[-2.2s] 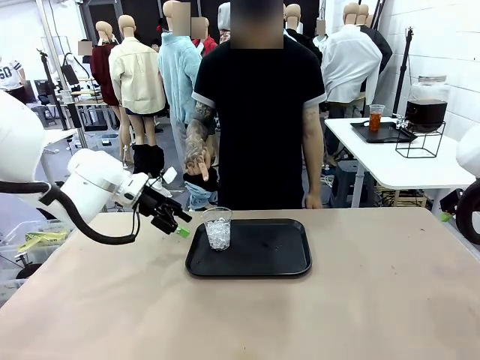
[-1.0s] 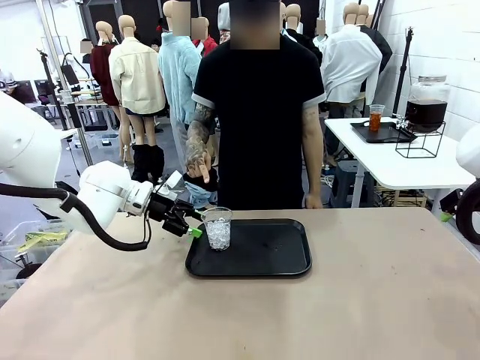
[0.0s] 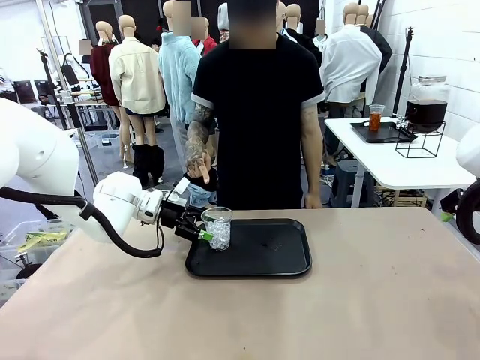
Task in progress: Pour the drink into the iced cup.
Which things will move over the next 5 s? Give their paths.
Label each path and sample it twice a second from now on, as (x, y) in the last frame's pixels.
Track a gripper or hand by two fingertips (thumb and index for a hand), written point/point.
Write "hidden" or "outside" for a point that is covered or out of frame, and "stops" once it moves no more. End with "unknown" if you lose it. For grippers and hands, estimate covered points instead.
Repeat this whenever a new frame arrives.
clear plastic cup with ice: (217, 229) (218, 229) (219, 229) (219, 229) (220, 229) (221, 229) (221, 229) (221, 229) (221, 223) (217, 205) (213, 184)
hand on the left: (209, 169)/(207, 183) (210, 169)/(208, 183) (211, 169)/(209, 184) (211, 170)/(209, 185) (211, 171)/(210, 185) (211, 171)/(211, 185) (211, 171)/(210, 185) (211, 171)/(210, 185) (211, 171)/(209, 185) (216, 174)/(214, 187) (222, 177)/(220, 189)
robot's left gripper: (215, 240)/(218, 224) (219, 240)/(223, 225) (222, 242)/(228, 227) (224, 242)/(230, 227) (226, 241)/(232, 227) (227, 241)/(232, 228) (228, 240)/(232, 229) (228, 240)/(232, 229) (228, 237)/(232, 226) (227, 201)/(229, 189) (222, 177)/(222, 164)

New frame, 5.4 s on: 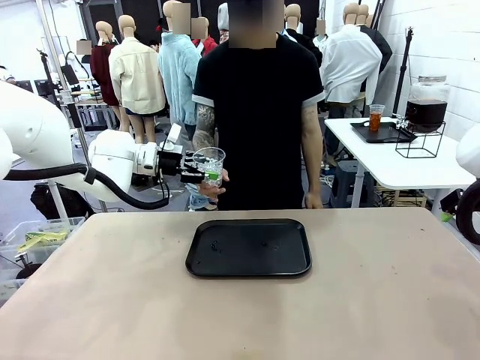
clear plastic cup with ice: (210, 167) (209, 166) (207, 161) (204, 148) (200, 135) (203, 137) (209, 139) (270, 133) (293, 129) (243, 134) (223, 136)
hand on the left: (227, 179)/(224, 191) (226, 178)/(224, 188) (223, 172)/(219, 180) (219, 158)/(209, 164) (215, 145)/(199, 148) (217, 146)/(206, 150) (222, 148)/(215, 152) (276, 139)/(279, 143) (298, 133)/(304, 138) (255, 142)/(251, 143) (235, 144)/(224, 146)
hand on the right: (307, 209)/(313, 218) (307, 209)/(312, 218) (305, 209)/(310, 217) (299, 209)/(305, 217) (294, 209)/(300, 216) (294, 207)/(300, 214) (295, 206)/(302, 212) (305, 159)/(309, 169) (305, 144)/(314, 158) (301, 176)/(300, 190) (309, 185)/(307, 200)
robot's left gripper: (220, 177)/(220, 165) (219, 176)/(219, 164) (214, 176)/(214, 161) (180, 171)/(172, 156) (107, 188)/(84, 177) (75, 203)/(48, 197) (80, 204)/(53, 198) stops

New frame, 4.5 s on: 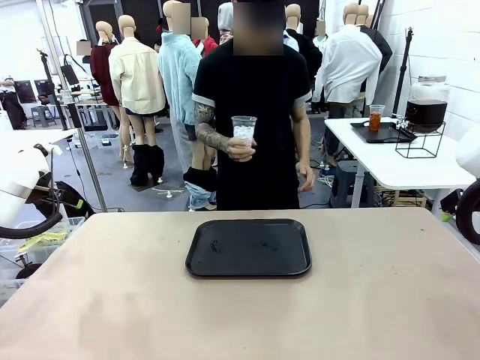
clear plastic cup with ice: (243, 134) (223, 136) (222, 138) (220, 139) (217, 138) (224, 136) (295, 125) (356, 125) (378, 138) (386, 139) (389, 138)
hand on the left: (255, 142)/(251, 143) (235, 144)/(224, 146) (234, 146)/(223, 150) (233, 148)/(221, 152) (229, 147)/(217, 151) (237, 145)/(229, 147) (302, 131)/(306, 134) (355, 129)/(364, 132) (381, 131)/(389, 136) (402, 115)/(408, 113) (404, 115)/(411, 113)
hand on the right: (301, 176)/(300, 190) (309, 185)/(307, 200) (305, 186)/(305, 201) (301, 187)/(302, 202) (298, 187)/(300, 203) (298, 185)/(301, 200) (323, 150)/(324, 166) (354, 127)/(364, 135) (374, 130)/(384, 139) (381, 133)/(385, 142) (384, 132)/(388, 141)

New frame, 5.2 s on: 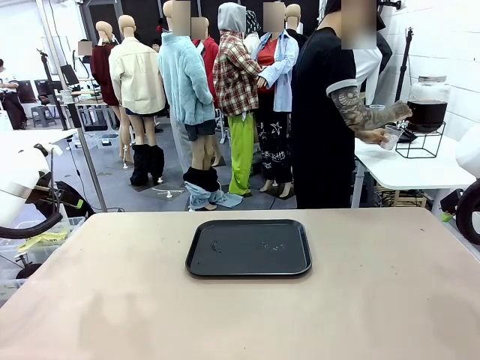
clear plastic cup with ice: (391, 137) (391, 137) (391, 137) (391, 137) (391, 138) (391, 139) (391, 139) (391, 139) (385, 139) (384, 136) (383, 131)
hand on the left: (405, 115)/(412, 113) (405, 115)/(412, 114) (405, 115)/(412, 114) (405, 115)/(412, 114) (405, 115)/(412, 114) (405, 115)/(412, 114) (405, 115)/(411, 114) (403, 115)/(409, 113) (400, 117)/(406, 117) (388, 127)/(394, 129) (374, 139)/(379, 143)
hand on the right: (385, 131)/(389, 140) (386, 131)/(390, 140) (386, 131)/(390, 140) (386, 131)/(390, 140) (386, 131)/(391, 141) (386, 132)/(391, 142) (387, 132)/(391, 142) (385, 132)/(390, 142) (380, 133)/(382, 144) (378, 129)/(382, 140) (378, 124)/(384, 134)

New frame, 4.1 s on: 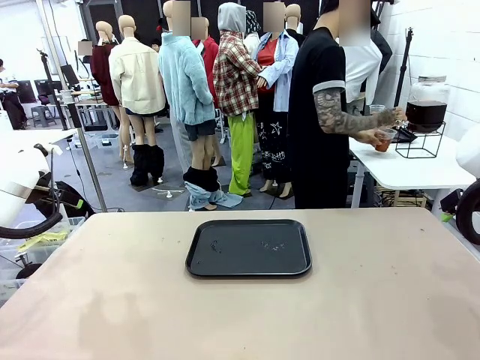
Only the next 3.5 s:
clear plastic cup with ice: (384, 139) (384, 135) (383, 130) stops
hand on the left: (399, 118)/(406, 118) (385, 130)/(391, 132) (371, 141)/(376, 145) (327, 169)/(328, 177) (267, 195)/(263, 205) (212, 202)/(208, 212) (206, 203)/(203, 214) (207, 204)/(203, 214)
hand on the right: (379, 133)/(381, 144) (378, 128)/(383, 139) (377, 123)/(385, 133) (357, 130)/(365, 136) (328, 156)/(334, 160) (305, 200)/(310, 204) (289, 207)/(297, 212) (290, 207)/(298, 214)

